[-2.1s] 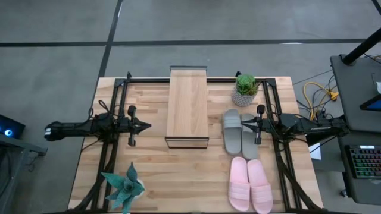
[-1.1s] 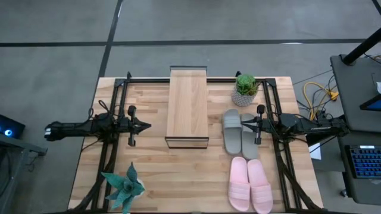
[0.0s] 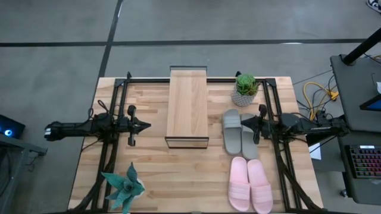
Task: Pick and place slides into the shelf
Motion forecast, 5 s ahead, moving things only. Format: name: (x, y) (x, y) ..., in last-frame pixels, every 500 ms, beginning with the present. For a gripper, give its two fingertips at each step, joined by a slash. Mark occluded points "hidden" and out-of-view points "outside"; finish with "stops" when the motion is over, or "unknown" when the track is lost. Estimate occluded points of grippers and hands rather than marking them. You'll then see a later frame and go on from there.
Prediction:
robot's left gripper: (151, 126)/(151, 126) (150, 124)/(150, 124) (150, 115)/(151, 119) stops
robot's right gripper: (240, 123)/(240, 123) (261, 139)/(261, 139) (241, 121)/(241, 120) (230, 118)/(230, 116) (218, 125)/(218, 115) (229, 133)/(229, 125) (232, 130)/(233, 122) (232, 127)/(233, 120) (231, 126)/(232, 120) (232, 123)/(232, 123) (228, 119)/(228, 119)

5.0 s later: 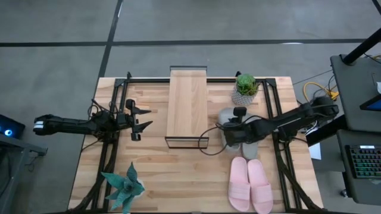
gray slide sandal: (229, 130) (230, 121) (226, 130) (219, 135) (217, 130) (218, 129) (218, 128) (217, 125) (212, 117) (209, 111) (209, 111)
robot's left gripper: (153, 113)/(154, 122) (153, 113)/(154, 122) (153, 113)/(154, 122) (152, 123)/(152, 133) (173, 121)/(173, 129) (190, 117)/(189, 125) (195, 120)/(194, 122) (193, 115)/(193, 115) (187, 109)/(187, 109) stops
robot's right gripper: (228, 119)/(228, 119) (231, 108)/(231, 108) (220, 119)/(220, 119) (214, 128)/(214, 128) (212, 122)/(212, 122) (212, 122)/(212, 122) (212, 122)/(212, 122) (213, 113)/(212, 112) (220, 103)/(220, 96) (216, 114)/(215, 108) (208, 114)/(207, 109)

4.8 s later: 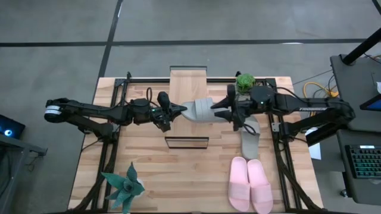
gray slide sandal: (209, 111) (208, 111) (204, 105) (199, 112) (194, 119) (191, 124) (190, 126) (189, 125) (190, 123) (190, 123) (188, 127)
robot's left gripper: (187, 109)/(187, 110) (187, 110)/(187, 111) (170, 96)/(172, 105) (159, 90)/(162, 100) (160, 92)/(164, 102) stops
robot's right gripper: (211, 113)/(210, 108) (206, 111)/(206, 111) (202, 105)/(202, 105) (193, 118)/(193, 118) (187, 122)/(187, 122) (184, 128)/(184, 128) (184, 126)/(184, 126) stops

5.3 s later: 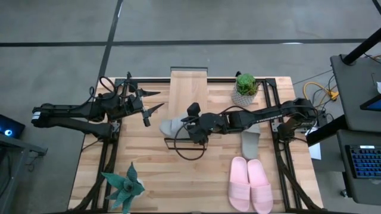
robot's right gripper: (183, 126)/(182, 121) (186, 123)/(184, 116) (201, 121)/(200, 114) (215, 139)/(213, 132) (214, 135)/(213, 128) (212, 136)/(210, 128) (211, 131)/(210, 127) (213, 126)/(213, 125) (216, 128)/(216, 127) (215, 130)/(215, 129) (213, 135)/(213, 132)

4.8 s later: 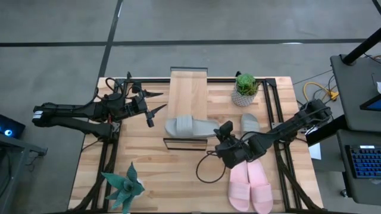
robot's right gripper: (214, 133)/(214, 131) (213, 137)/(212, 131) (208, 142)/(206, 135) (197, 135)/(194, 130) (193, 130)/(190, 126) (191, 129)/(189, 125) (188, 131)/(185, 125) (192, 132)/(189, 128) (188, 129)/(186, 126) (186, 127)/(185, 127) (183, 126)/(183, 126)

